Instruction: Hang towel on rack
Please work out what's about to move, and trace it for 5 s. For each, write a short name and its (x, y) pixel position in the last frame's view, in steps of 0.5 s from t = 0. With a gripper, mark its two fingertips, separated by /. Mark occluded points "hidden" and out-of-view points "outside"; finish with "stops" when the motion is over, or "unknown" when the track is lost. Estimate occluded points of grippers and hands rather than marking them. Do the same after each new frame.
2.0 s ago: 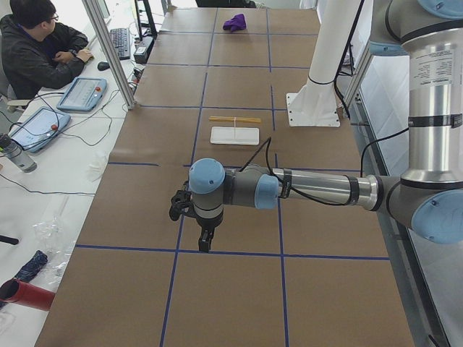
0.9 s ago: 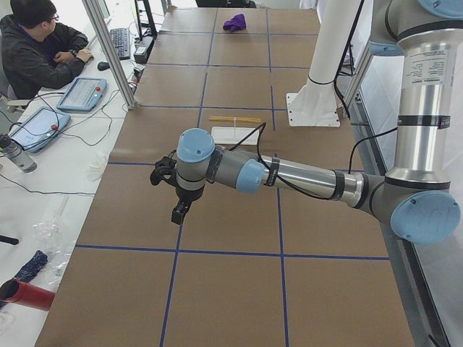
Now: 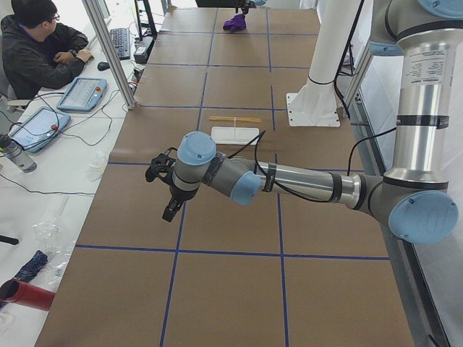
purple towel: (234, 23) (227, 23) (219, 22) (212, 24) (211, 40) (209, 56) (221, 65) hidden hidden hidden hidden
robot's left gripper: (170, 217)/(184, 196) (170, 217)/(184, 195) (168, 214)/(182, 193) (166, 205)/(182, 185) (169, 169)/(181, 149) (188, 125)/(190, 104) (205, 95)/(199, 77) (214, 89)/(204, 73) (223, 84)/(214, 69) (228, 82)/(219, 66) (229, 80)/(221, 66)
robot's right gripper: (244, 19)/(237, 13) (241, 19)/(239, 17) (230, 17)/(229, 17) (213, 13)/(213, 13) (207, 30)/(206, 29) (211, 50)/(210, 49) (222, 61)/(222, 61) (231, 62)/(231, 61) stops

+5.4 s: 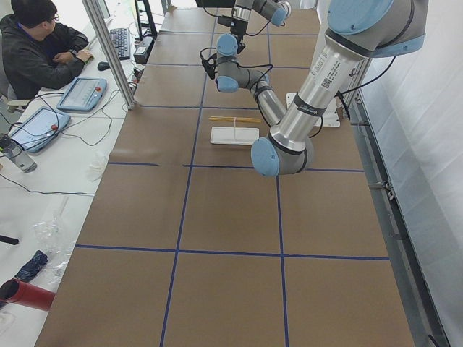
purple towel: hidden (224, 82) (224, 85) (223, 94) (221, 104) (221, 116) (222, 121) (222, 120) hidden hidden hidden
robot's left gripper: (227, 75)/(224, 70) (227, 75)/(224, 71) (226, 74)/(225, 73) (226, 76)/(225, 75) (224, 90)/(224, 89) (223, 114)/(223, 113) (224, 129)/(224, 129) (224, 131)/(223, 127) (225, 136)/(222, 119) (223, 139)/(220, 122) (221, 146)/(219, 128)
robot's right gripper: (232, 64)/(232, 63) (233, 64)/(232, 64) (233, 65)/(233, 64) (238, 65)/(232, 61) (231, 59)/(224, 52) (225, 52)/(217, 44) (222, 46)/(215, 38) (222, 46)/(215, 38) (223, 46)/(215, 38) (221, 43)/(214, 35) (219, 32)/(212, 25)

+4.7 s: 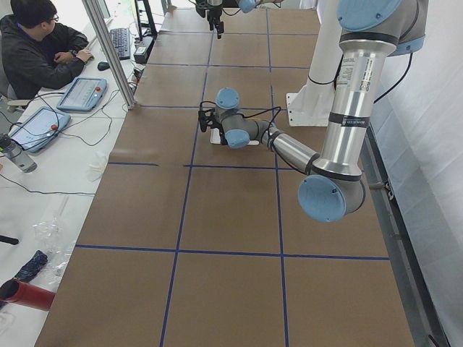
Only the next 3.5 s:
robot's left gripper: (223, 142)/(220, 125) (219, 151)/(218, 134) (211, 175)/(214, 157) (202, 206)/(211, 188) (189, 231)/(200, 210) (197, 237)/(206, 214) (203, 239)/(209, 214) (203, 238)/(209, 213)
robot's right gripper: (220, 40)/(213, 32) (218, 25)/(210, 17) (217, 8)/(210, 1) (223, 3)/outside stops

